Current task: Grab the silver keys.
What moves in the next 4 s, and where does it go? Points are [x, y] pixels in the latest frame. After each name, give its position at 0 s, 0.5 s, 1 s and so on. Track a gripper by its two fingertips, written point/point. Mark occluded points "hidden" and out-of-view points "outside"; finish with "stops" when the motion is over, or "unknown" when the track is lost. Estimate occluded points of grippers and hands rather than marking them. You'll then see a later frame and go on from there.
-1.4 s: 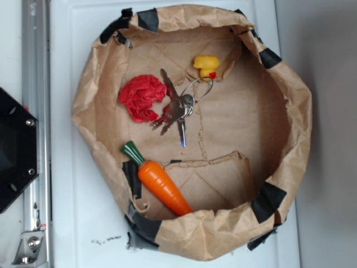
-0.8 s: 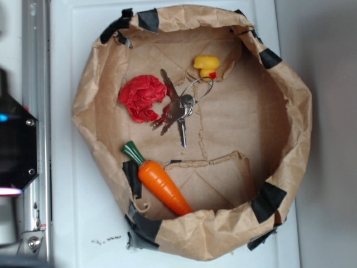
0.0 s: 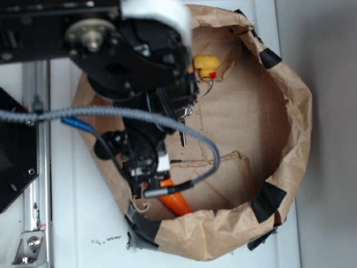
silver keys on a ring: [178, 107] [178, 107] [178, 107] [178, 107] [178, 107] [178, 107] [180, 109] [184, 115] hidden
robot's right gripper: [151, 105]/[160, 167] [171, 92]/[188, 142] [173, 73]/[192, 121] [173, 74]/[192, 120] [190, 87]/[213, 127] [195, 98]/[207, 120] [197, 103]/[203, 114] [196, 113]/[203, 124] [185, 145]/[191, 161]

